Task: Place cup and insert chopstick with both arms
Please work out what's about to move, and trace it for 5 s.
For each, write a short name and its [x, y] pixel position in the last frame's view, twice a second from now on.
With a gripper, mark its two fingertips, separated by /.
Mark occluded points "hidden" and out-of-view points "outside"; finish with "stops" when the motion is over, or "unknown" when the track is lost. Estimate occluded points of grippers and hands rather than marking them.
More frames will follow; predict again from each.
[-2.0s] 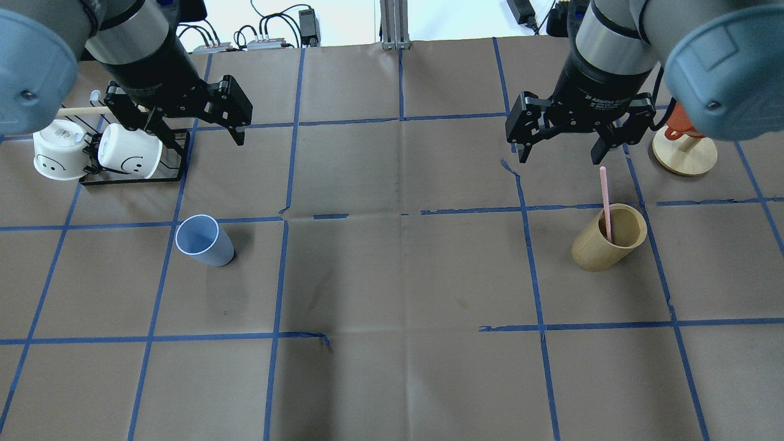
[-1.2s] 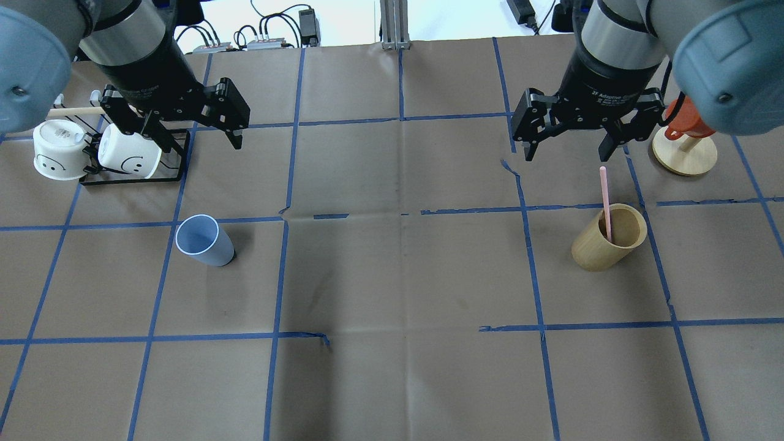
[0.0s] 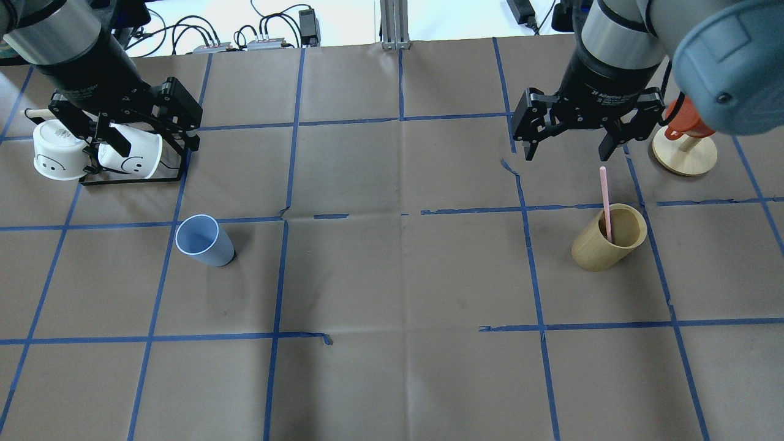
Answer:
light blue cup: [205, 241] [205, 241] [205, 241] [205, 241] [205, 241] [205, 241] [205, 241] [215, 233] [257, 211] [326, 197] [351, 197]
robot's left gripper: [130, 151]/[194, 146] [151, 178]/[206, 173] [167, 203]/[217, 199] [146, 214]/[194, 209] [140, 231]/[188, 226] [154, 239]/[196, 235] [166, 244]/[197, 241] [184, 238]/[186, 238] [233, 214]/[236, 214] [321, 200]/[324, 200] [366, 204]/[369, 203]

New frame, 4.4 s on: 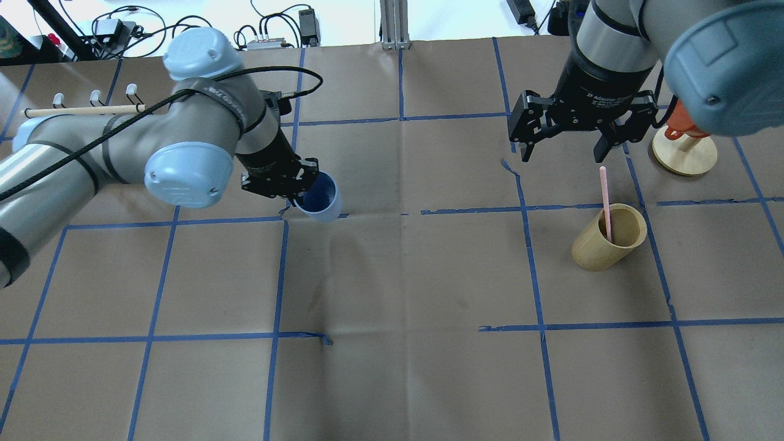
light blue cup: [318, 197] [344, 197] [369, 197] [392, 197] stops
robot's left gripper: [296, 202]/[299, 201] [361, 204]/[363, 204] [372, 203]/[374, 202] [362, 200]/[382, 195] [318, 157]/[368, 146] [243, 129]/[300, 124] [212, 147]/[271, 143] [184, 160]/[247, 160] stops
robot's right gripper: [527, 155]/[594, 157] [527, 158]/[592, 157] [529, 151]/[586, 142] [551, 161]/[600, 144] [578, 171]/[626, 151] [583, 182]/[630, 162] [591, 194]/[632, 178] [594, 194]/[625, 182] [599, 191]/[618, 184] [603, 188]/[612, 184] [605, 178]/[610, 177]

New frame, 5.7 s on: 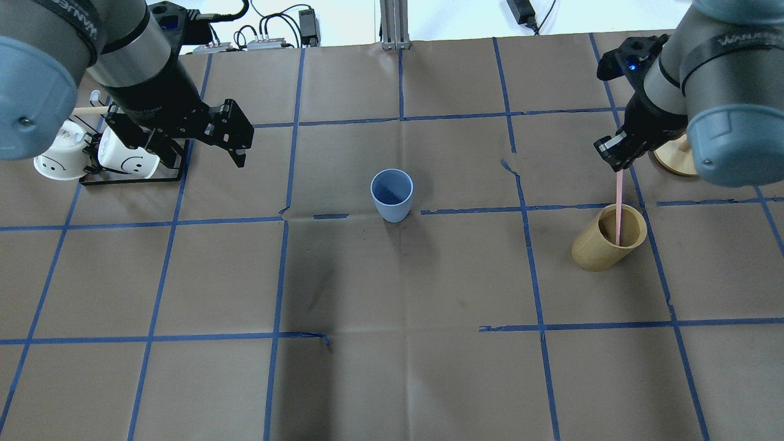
pink chopstick: [619, 203] [632, 177] [625, 148] [568, 130] [498, 115] [450, 120] [414, 136] [391, 150] [394, 156] [403, 163] [404, 169]
robot's right gripper: [616, 163]/[621, 162] [632, 130]/[637, 128] [630, 96]/[636, 94] [588, 74]/[594, 73] [514, 59]/[519, 58] [444, 72]/[450, 72] [409, 92]/[415, 92] [396, 101]/[401, 101] [400, 107]/[405, 107] [392, 111]/[414, 112] [383, 107]/[437, 107]

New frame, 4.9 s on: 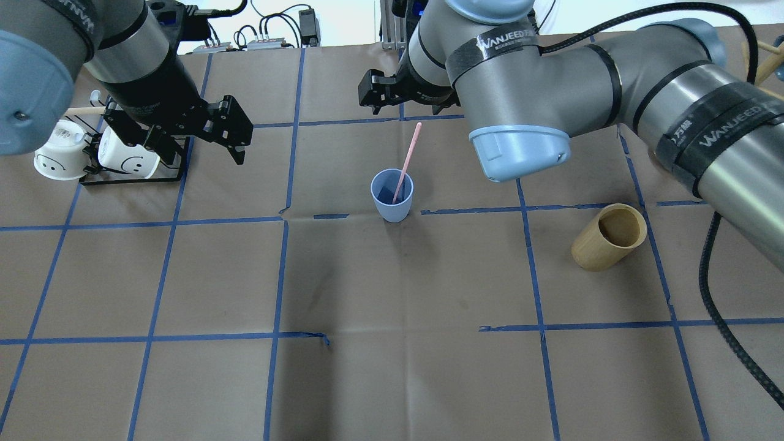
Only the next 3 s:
robot's right gripper: [380, 106]/[434, 107] [425, 123]/[479, 116] [485, 161]/[544, 151] [530, 187]/[593, 180] [542, 184]/[607, 178] [543, 188]/[609, 185] [543, 193]/[610, 192]

